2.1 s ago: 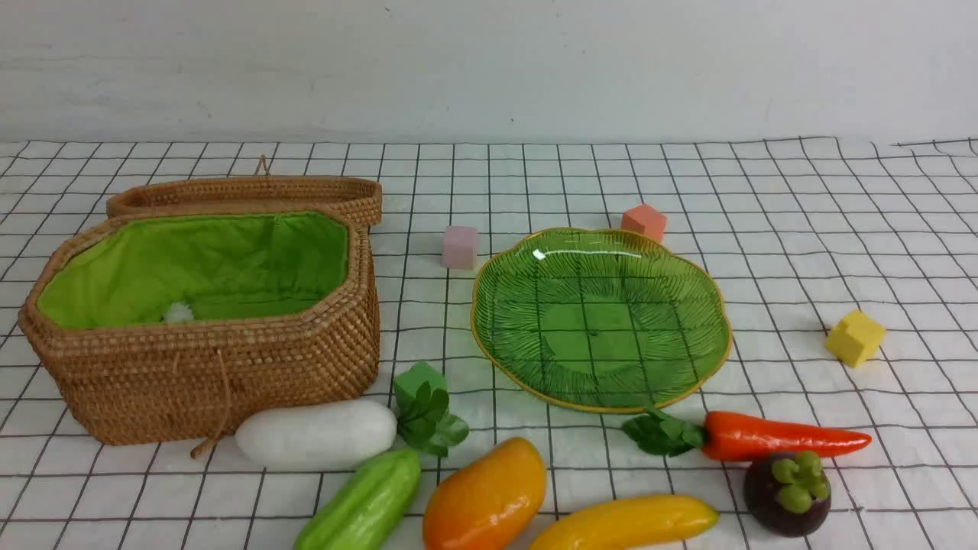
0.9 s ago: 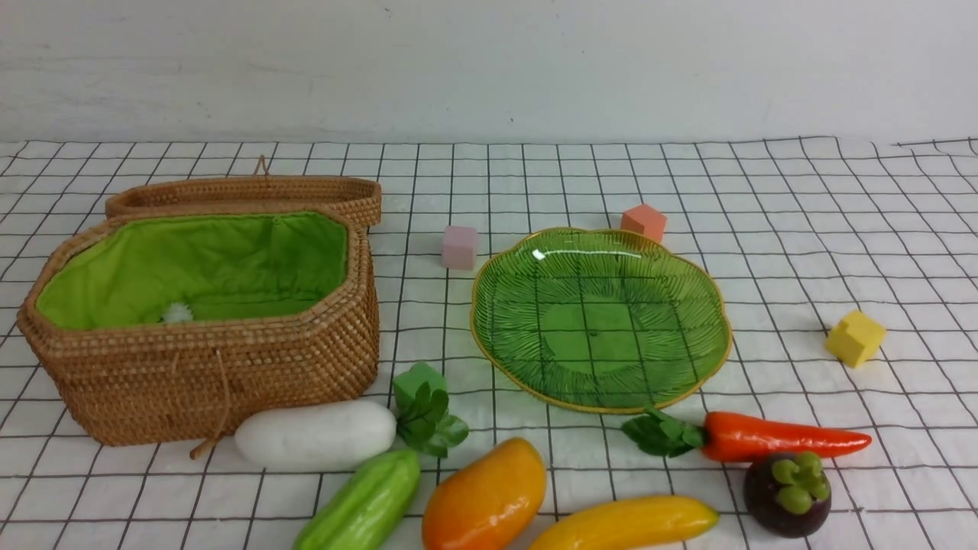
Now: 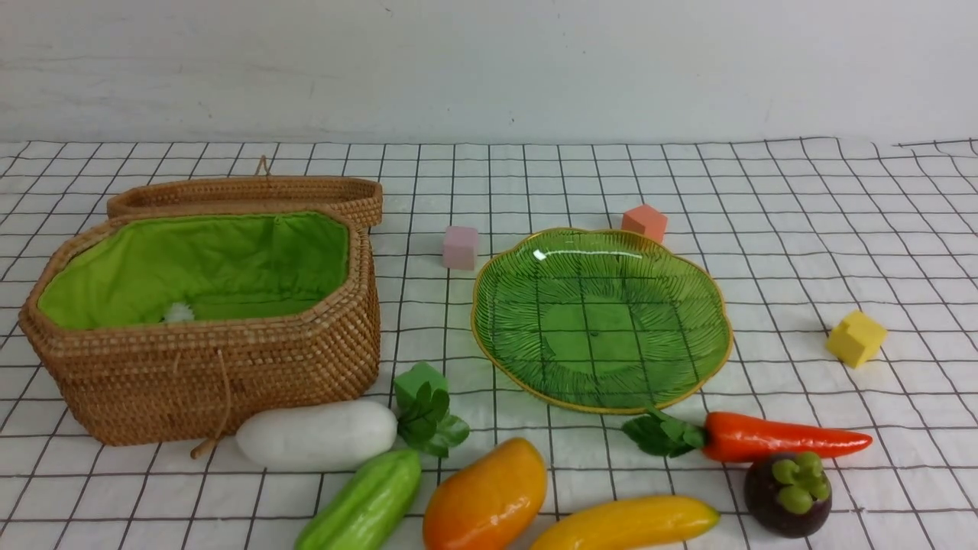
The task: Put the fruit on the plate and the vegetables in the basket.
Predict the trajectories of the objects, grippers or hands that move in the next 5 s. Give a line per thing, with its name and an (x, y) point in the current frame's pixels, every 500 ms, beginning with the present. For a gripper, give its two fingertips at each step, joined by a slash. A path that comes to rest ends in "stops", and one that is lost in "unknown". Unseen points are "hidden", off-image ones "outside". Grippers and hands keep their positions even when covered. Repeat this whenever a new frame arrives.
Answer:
green cucumber: (358, 509) (358, 509) (358, 509) (342, 495) (294, 444) (150, 257) (162, 290) (205, 324) (205, 324) (205, 324) hidden
robot's left gripper: outside (45, 329)/(89, 328) (267, 497)/(332, 518) (312, 517)/(368, 536) (274, 433)/(321, 469) (107, 249)/(170, 263) (89, 259)/(185, 255) (256, 319)/(320, 357) (403, 379)/(423, 431) (374, 361)/(393, 434) (372, 389)/(389, 464)

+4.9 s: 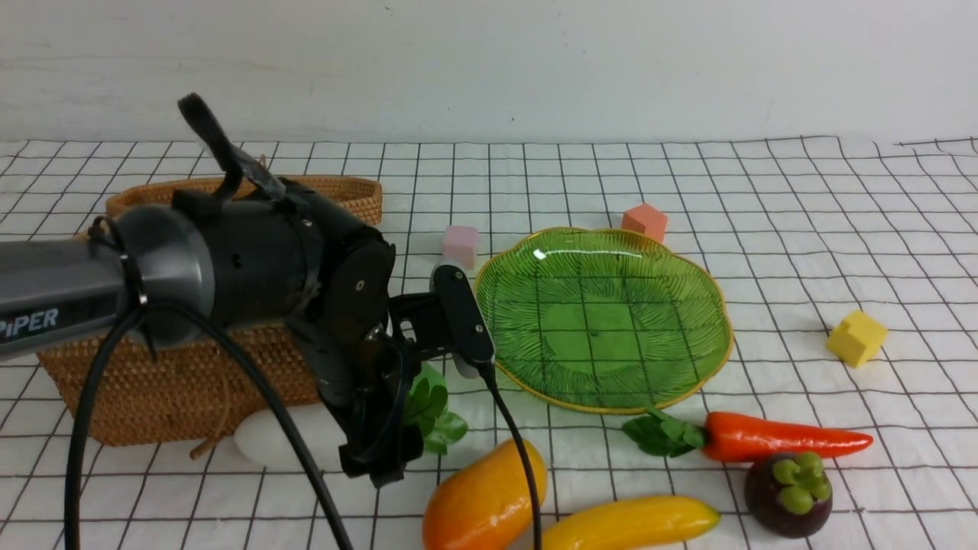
white radish with leaves: (339, 432) (335, 445) (306, 461) (306, 461) (306, 461) (298, 469) (258, 418) (216, 345) (191, 270) (211, 279) (225, 306)
robot's left gripper: (373, 388)/(391, 465) (371, 411)/(382, 460) (380, 438)/(380, 438) (366, 417)/(369, 430) (300, 410)/(314, 490) (320, 436)/(330, 499) (326, 465)/(338, 522) (287, 402)/(305, 465) (186, 194)/(219, 245) (222, 220)/(264, 266) (282, 158)/(341, 191)

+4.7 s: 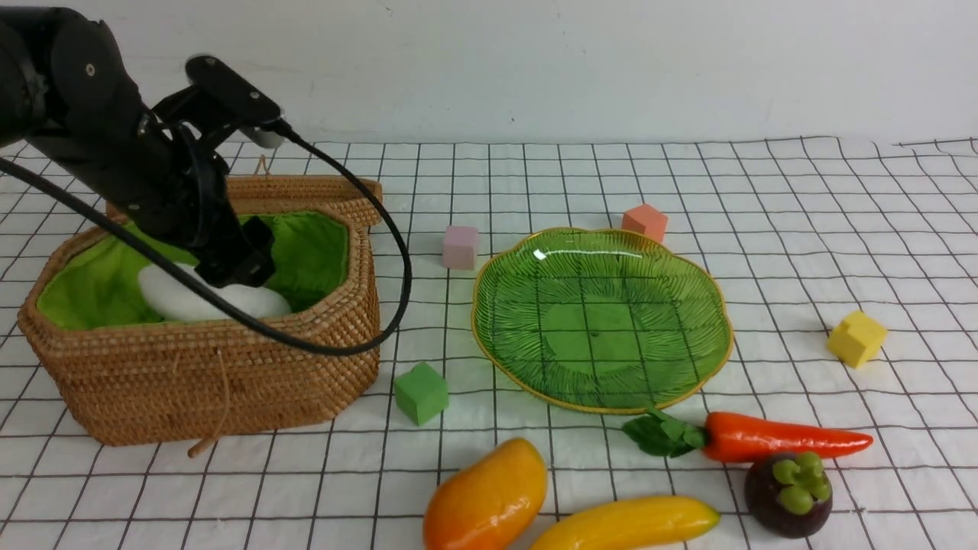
orange mango: (484, 498) (484, 498) (484, 498) (486, 494) (530, 403) (593, 293) (605, 325) (633, 329) (634, 330) (624, 329) (613, 329)
robot's left gripper: (210, 223)/(266, 273) (425, 216)/(485, 252) (467, 438)/(533, 482) (469, 484)/(526, 526) (531, 334)/(591, 372) (568, 305)/(629, 321) (522, 230)/(590, 253) (146, 18)/(176, 22) (46, 422)/(46, 422) (60, 417)/(60, 417) outside

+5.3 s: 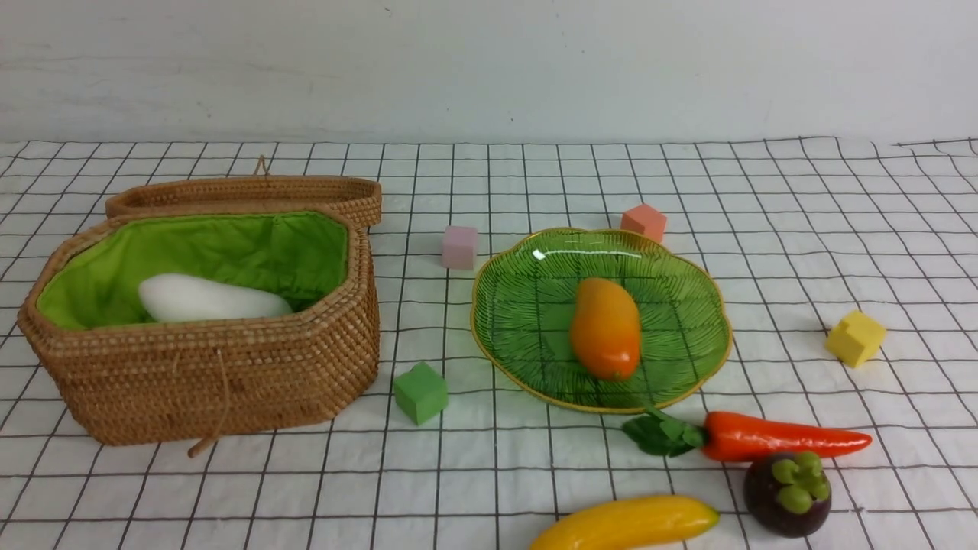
purple mangosteen: (787, 493) (787, 493) (787, 493) (787, 493) (787, 493) (787, 493) (787, 493) (787, 486) (731, 298) (683, 267) (665, 286)
robot's right gripper: outside outside outside outside outside outside (792, 479)/(875, 481) (750, 489)/(818, 495) (709, 278)/(771, 283) (645, 271)/(697, 278) (693, 249)/(754, 240)

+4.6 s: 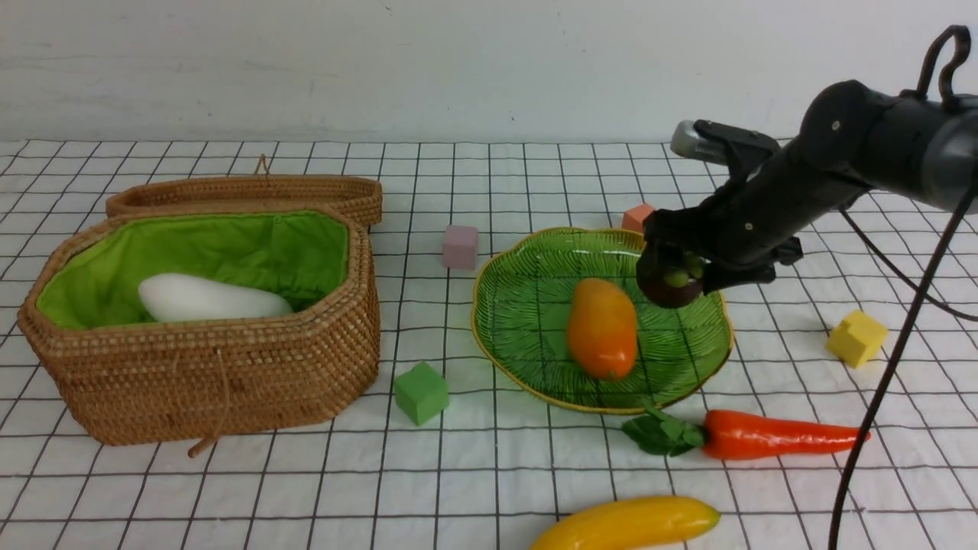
purple mangosteen: (671, 275) (663, 290) (657, 294) stops
carrot with leaves: (750, 435) (750, 435) (750, 437) (747, 417) (732, 309) (414, 233) (211, 194) (234, 234) (243, 251) stops
yellow banana: (619, 529) (619, 529) (619, 529) (619, 529) (619, 529) (619, 529) (619, 529) (619, 529) (622, 534) (626, 542) (601, 465)
robot's right gripper: (641, 273)/(699, 281) (745, 270)/(800, 250) (796, 469)/(789, 408) (761, 490)/(755, 440) (734, 328)/(733, 295) (285, 131)/(311, 99) (220, 244)/(245, 212) (292, 237)/(328, 174) (601, 395)/(586, 321) outside/(605, 501) (575, 421)/(577, 386)

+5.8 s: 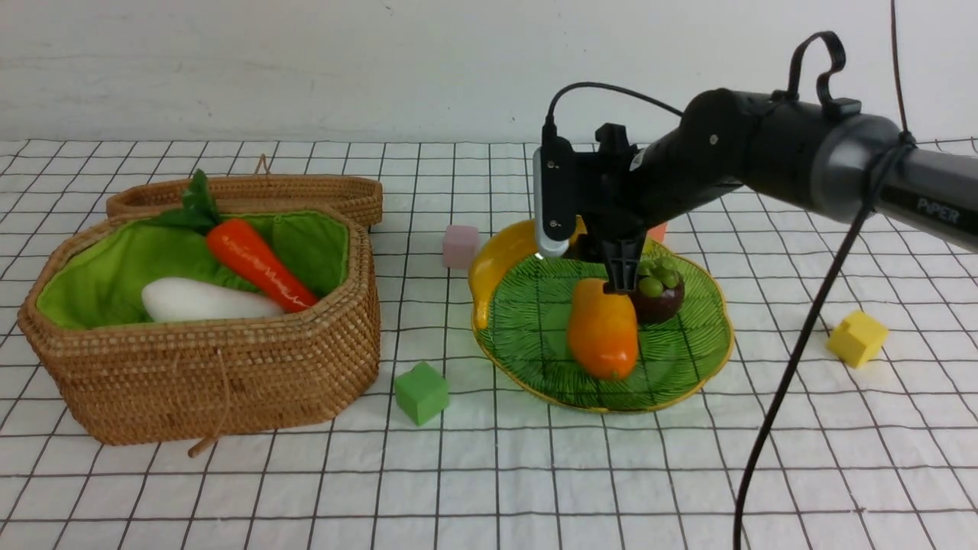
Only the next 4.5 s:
yellow banana: (529, 251) (555, 296) stops
robot's right gripper: (570, 254)/(567, 211) (617, 216)/(634, 164) (917, 181)/(917, 181) (964, 422)/(964, 422) outside outside outside stops

